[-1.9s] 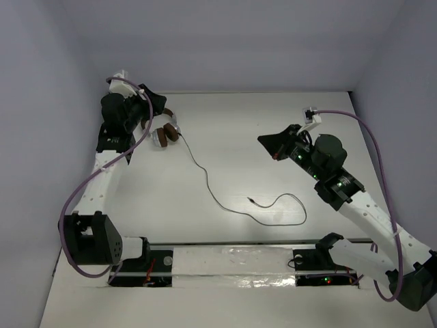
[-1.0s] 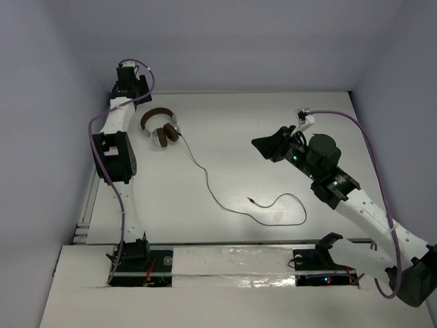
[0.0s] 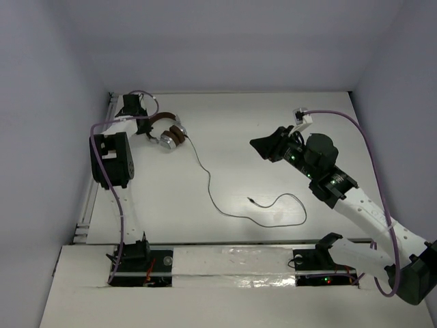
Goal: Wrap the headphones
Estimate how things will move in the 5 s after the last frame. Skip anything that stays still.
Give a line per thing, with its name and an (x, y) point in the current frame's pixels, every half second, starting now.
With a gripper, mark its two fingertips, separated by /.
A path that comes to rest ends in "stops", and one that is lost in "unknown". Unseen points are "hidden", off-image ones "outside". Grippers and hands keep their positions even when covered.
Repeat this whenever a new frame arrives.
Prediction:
brown and silver wired headphones: (168, 131) (169, 135) (169, 135) (174, 131) (179, 113) (183, 91) (185, 77) (182, 58) (178, 50) (177, 49) (175, 61)
robot's left gripper: (148, 132)/(150, 131) (145, 144)/(158, 139) (147, 131)/(154, 130) (151, 132)/(153, 131) (153, 112)/(155, 112) (163, 94)/(164, 93) (166, 76)/(167, 75) (163, 51)/(164, 50) (161, 53)/(162, 52) (160, 52)/(161, 51) (157, 64)/(158, 63)
robot's right gripper: (250, 140)/(254, 140) (251, 142)/(254, 141) (250, 143)/(254, 142) (252, 141)/(256, 140) (249, 141)/(253, 140) (232, 154)/(243, 150) (229, 164)/(238, 160) (234, 178)/(241, 175) (230, 182)/(236, 178) (215, 191)/(221, 188) (213, 196)/(213, 196)

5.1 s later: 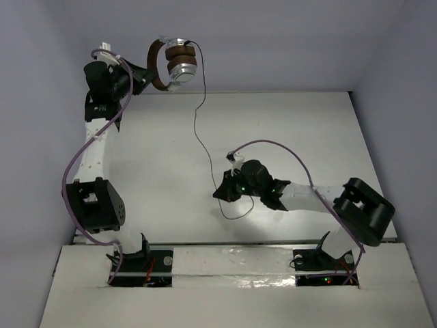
brown and silver wired headphones: (174, 64) (173, 103) (208, 120) (217, 134) (220, 137) (225, 143) (222, 130) (218, 115) (208, 95) (207, 86) (202, 76)
robot's left gripper: (155, 72)/(156, 70) (155, 119)/(156, 117) (185, 125)/(187, 124) (193, 139)/(195, 139) (192, 139)/(194, 138) (198, 139)/(200, 139) (195, 125)/(197, 125) (198, 106)/(200, 106) (184, 88)/(185, 88) (188, 82)/(189, 81) (180, 78)/(181, 77)
robot's right gripper: (213, 194)/(213, 194) (227, 167)/(227, 167) (216, 147)/(216, 147) (232, 125)/(232, 125) (263, 112)/(263, 112) (262, 100)/(262, 100) (258, 116)/(258, 116) (230, 137)/(235, 135) (235, 153)/(235, 153) (230, 157)/(230, 157) (220, 168)/(220, 168)

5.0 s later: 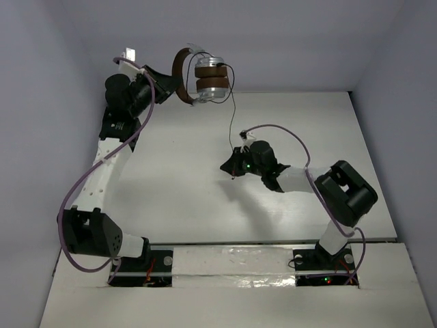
brown and silver wired headphones: (202, 76) (205, 89) (211, 114) (219, 140) (226, 153) (234, 162) (225, 142) (223, 128) (217, 120) (216, 120) (227, 131)
robot's left gripper: (180, 78)/(181, 77) (171, 98)/(172, 96) (182, 119)/(184, 118) (187, 139)/(189, 138) (197, 151)/(199, 151) (209, 153)/(211, 153) (203, 132)/(205, 132) (203, 121)/(204, 120) (198, 119)/(199, 119) (197, 124)/(198, 123) (205, 136)/(207, 135)
robot's right gripper: (220, 168)/(220, 168) (199, 201)/(199, 201) (198, 191)/(198, 191) (221, 149)/(221, 149) (247, 119)/(247, 119) (265, 115)/(265, 115) (266, 120)/(266, 120) (242, 139)/(242, 139) (231, 146)/(231, 146) (228, 158)/(228, 158) (225, 171)/(225, 171)

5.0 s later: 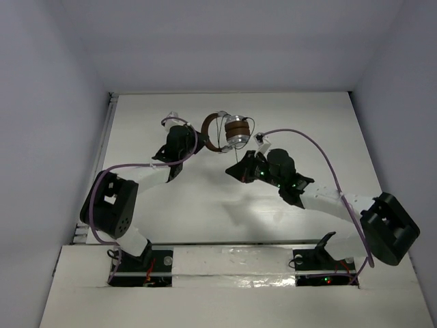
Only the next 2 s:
brown and silver wired headphones: (227, 131) (233, 139) (238, 145) (241, 145) (242, 143)
robot's left gripper: (205, 136)/(207, 135) (205, 139)/(206, 138) (215, 151)/(217, 150) (217, 149)/(218, 149) (209, 143)/(224, 139)
robot's right gripper: (225, 171)/(225, 171) (218, 173)/(218, 173) (223, 172)/(232, 171) (240, 147)/(240, 147) (257, 134)/(274, 134)

